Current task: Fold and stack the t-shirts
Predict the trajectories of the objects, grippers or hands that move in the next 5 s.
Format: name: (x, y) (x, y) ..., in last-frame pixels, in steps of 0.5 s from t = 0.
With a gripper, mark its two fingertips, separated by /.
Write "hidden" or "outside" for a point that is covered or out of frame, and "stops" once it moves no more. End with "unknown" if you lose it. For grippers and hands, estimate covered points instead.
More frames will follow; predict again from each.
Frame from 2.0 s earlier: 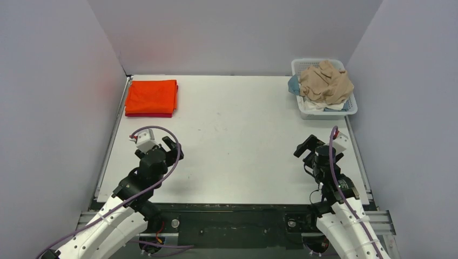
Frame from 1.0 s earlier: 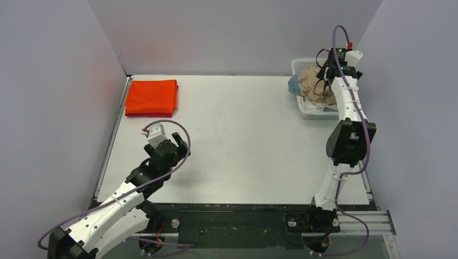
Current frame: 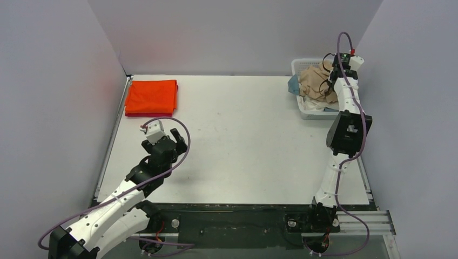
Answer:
tan t-shirt: (326, 84) (323, 72) (270, 81) (220, 124) (253, 149) (253, 149) (253, 149) (253, 149) (247, 144) (231, 128) (229, 103)
robot's left gripper: (163, 145)/(182, 137) (161, 146)/(180, 138) (159, 152)/(176, 143) (149, 160)/(164, 146) (168, 166)/(184, 156) (186, 157)/(201, 148) (194, 150)/(205, 145) (199, 147)/(199, 147) (192, 137)/(192, 137) (173, 85)/(173, 85) (120, 28)/(120, 28)
robot's right gripper: (336, 85)/(336, 85) (340, 36)/(340, 36) (261, 43)/(261, 43) (249, 86)/(249, 86) (291, 125)/(311, 132) (246, 155)/(263, 151) (244, 160)/(259, 156) (265, 164)/(271, 163) (274, 145)/(274, 145) (280, 111)/(280, 111) (322, 52)/(322, 52)

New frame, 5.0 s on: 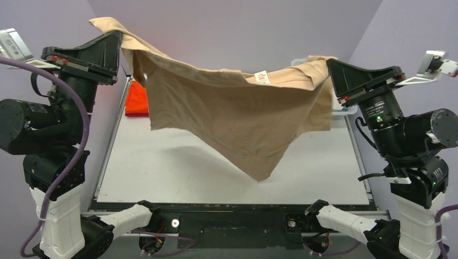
tan t-shirt: (229, 102) (233, 111) (233, 75) (235, 64) (245, 120) (246, 132) (246, 132) (246, 132) (232, 148) (236, 150) (236, 150)
robot's left gripper: (119, 27)/(119, 27) (151, 6)/(151, 6) outside (170, 62)/(170, 62) (190, 145)/(190, 145) (175, 176)/(190, 167) (186, 148)/(203, 142) (203, 151)/(219, 147) (224, 192)/(239, 194) (210, 136)/(228, 134) (189, 118)/(205, 113)
robot's right gripper: (324, 50)/(324, 50) (304, 22)/(304, 22) outside (295, 64)/(295, 64) (283, 148)/(283, 148) (287, 177)/(294, 181) (275, 156)/(293, 163) (268, 160)/(285, 168) (259, 147)/(276, 151) (272, 133)/(291, 137) (250, 164)/(269, 166)

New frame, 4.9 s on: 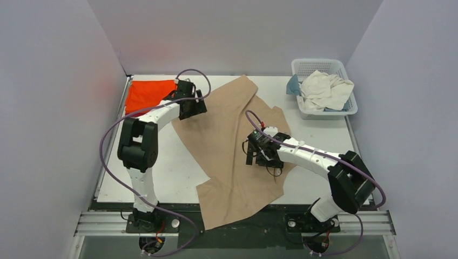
tan t-shirt: (236, 150) (235, 151) (237, 164) (237, 164) (237, 164) (236, 163) (235, 162) stops
robot's left gripper: (189, 116)/(205, 111) (182, 141)/(198, 134) (182, 194)/(200, 186) (173, 161)/(188, 149) (175, 157)/(190, 147) (173, 155)/(188, 145) (171, 154)/(186, 144) (166, 154)/(181, 144) (166, 153)/(182, 144) (169, 135)/(184, 126) (177, 126)/(192, 119)
robot's right gripper: (251, 164)/(270, 165) (262, 158)/(280, 163) (269, 154)/(287, 155) (248, 133)/(263, 127) (241, 136)/(248, 132) (244, 132)/(249, 129) (248, 127)/(248, 127) (267, 101)/(267, 101) (265, 85)/(281, 76) (262, 131)/(281, 129) (268, 134)/(285, 137)

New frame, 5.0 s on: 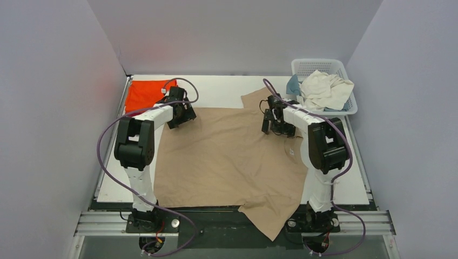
tan t-shirt: (233, 160) (235, 143) (235, 141) (235, 141) (235, 141) (235, 141) (234, 140) (234, 144) (234, 145) (233, 136) (232, 133)
robot's left gripper: (177, 126)/(192, 118) (180, 107)/(195, 101) (183, 106)/(198, 101) (158, 139)/(175, 127) (150, 180)/(160, 168) (156, 174)/(156, 174) (156, 172)/(156, 172) (157, 185)/(157, 185) (158, 180)/(158, 180) (157, 163)/(157, 163) (160, 150)/(160, 150)
robot's right gripper: (267, 134)/(285, 136) (267, 114)/(284, 118) (265, 110)/(282, 113) (244, 162)/(263, 157) (249, 213)/(262, 204) (261, 222)/(265, 218) (265, 206)/(265, 206) (273, 217)/(273, 217) (273, 194)/(273, 194) (278, 159)/(278, 159) (277, 136)/(277, 136)

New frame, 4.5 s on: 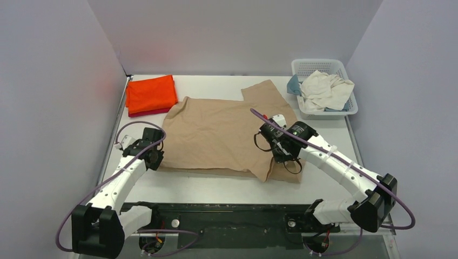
tan t-shirt: (233, 136) (232, 133) (231, 131) (231, 130) (231, 130) (232, 131) (234, 139) (237, 152) stops
robot's left gripper: (157, 162)/(157, 162) (160, 149)/(160, 149) (162, 145)/(162, 145) (158, 146)/(164, 138) (152, 135)/(163, 120) (170, 153)/(184, 142) (172, 168)/(186, 156) (165, 184)/(180, 171) (159, 133)/(173, 120) (163, 122)/(176, 116) (169, 123)/(173, 121)
robot's right gripper: (278, 157)/(278, 157) (277, 135)/(277, 135) (278, 130)/(278, 130) (271, 123)/(272, 122) (268, 123)/(287, 121) (264, 156)/(282, 159) (272, 169)/(289, 174) (278, 182)/(297, 187) (271, 121)/(291, 125) (262, 91)/(280, 95) (260, 90)/(277, 93)

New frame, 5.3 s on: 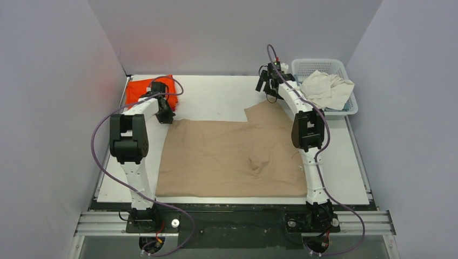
tan t-shirt: (238, 156) (238, 156) (238, 156) (238, 156) (238, 156) (237, 161) (236, 166) stops
robot's left gripper: (171, 122)/(171, 122) (171, 125)/(171, 125) (171, 125)/(171, 125) (170, 122)/(170, 122) (170, 129)/(170, 129) (164, 136)/(164, 136) (158, 144)/(158, 144) (157, 147)/(157, 147) (148, 169)/(159, 156) (157, 154)/(168, 140) (179, 161)/(195, 152)
robot's right gripper: (260, 90)/(275, 95) (260, 96)/(274, 100) (261, 103)/(267, 104) (265, 103)/(265, 103) (265, 104)/(265, 104) (274, 126)/(274, 126) (280, 139)/(280, 139) (281, 146)/(281, 146) (273, 181)/(285, 181) (267, 162)/(287, 166) (267, 165)/(285, 175)

